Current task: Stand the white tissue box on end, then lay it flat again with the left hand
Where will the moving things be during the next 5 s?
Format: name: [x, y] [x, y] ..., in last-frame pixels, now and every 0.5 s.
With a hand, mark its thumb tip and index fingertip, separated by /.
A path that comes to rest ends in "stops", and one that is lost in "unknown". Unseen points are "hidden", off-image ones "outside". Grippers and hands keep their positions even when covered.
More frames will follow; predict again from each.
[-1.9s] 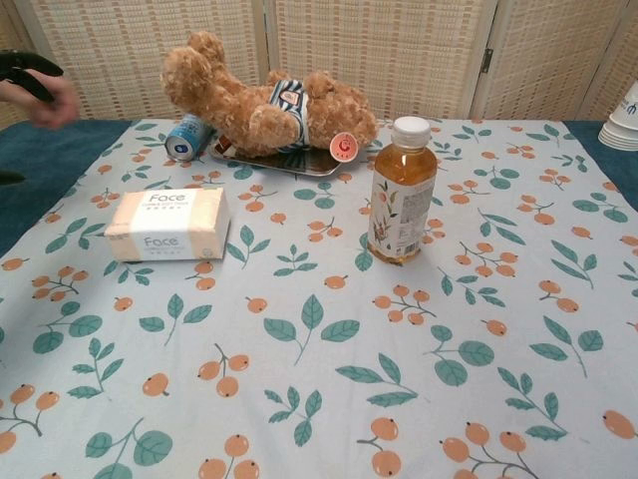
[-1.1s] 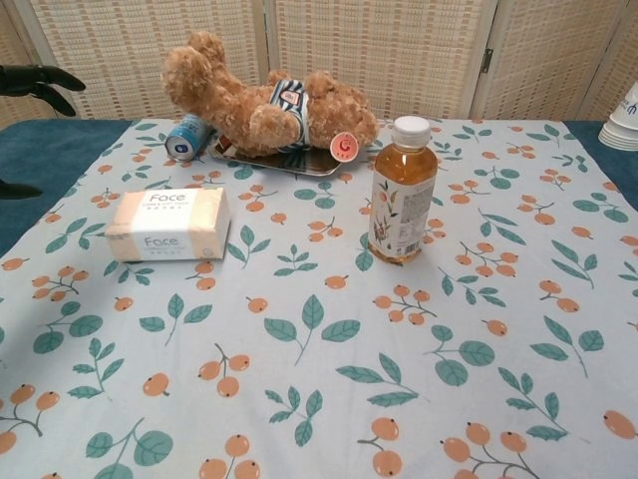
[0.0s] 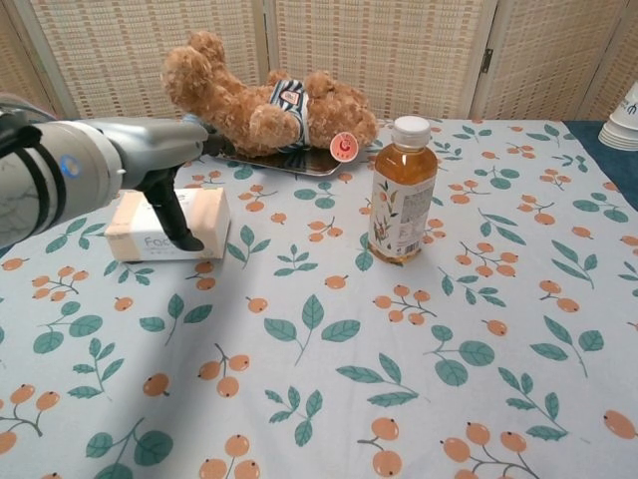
white tissue box: [167, 225] [167, 225] [167, 225] [168, 223] [171, 217] [195, 179] [213, 146] [197, 179] [192, 214] [190, 228] [182, 227]
left robot hand: [201, 246]/[233, 151] [211, 245]/[235, 163] [217, 249]/[237, 171] [201, 242]/[219, 170] [193, 233]/[209, 168] [214, 191]/[214, 125] [227, 153]/[204, 81] [203, 185]/[175, 115] [198, 218]/[172, 153] [195, 232]/[169, 169] [185, 231]/[161, 161]

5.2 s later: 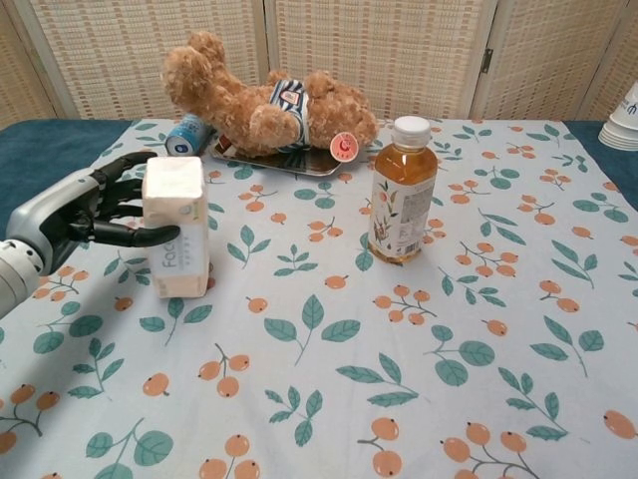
white tissue box: [176, 226] [164, 230] [162, 230] [161, 231] stops
left robot hand: [179, 231]/[157, 155] [176, 231]/[155, 151] [175, 211]/[156, 129] [179, 179]/[169, 88] [159, 174]/[190, 75] [139, 196]/[186, 102] [137, 210]/[182, 120] [142, 222]/[180, 134] [147, 227]/[181, 142] [158, 231]/[186, 149] [147, 233]/[175, 159]

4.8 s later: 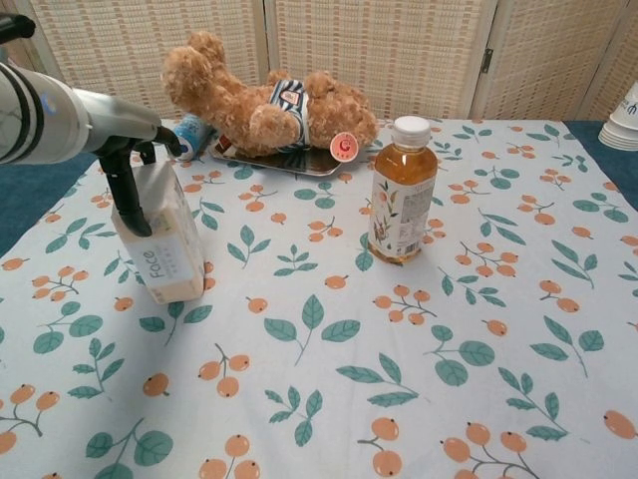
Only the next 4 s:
white tissue box: [158, 233] [155, 232] [229, 175] [238, 156] [235, 201] [229, 233] [223, 245] [216, 252] [216, 252]
left robot hand: [149, 235]/[178, 155] [144, 231]/[170, 167] [204, 175]/[207, 110] [201, 167]/[197, 106] [198, 215]/[196, 156] [193, 249]/[194, 193] [188, 265]/[189, 204] [184, 263]/[182, 177] [178, 222]/[178, 132]

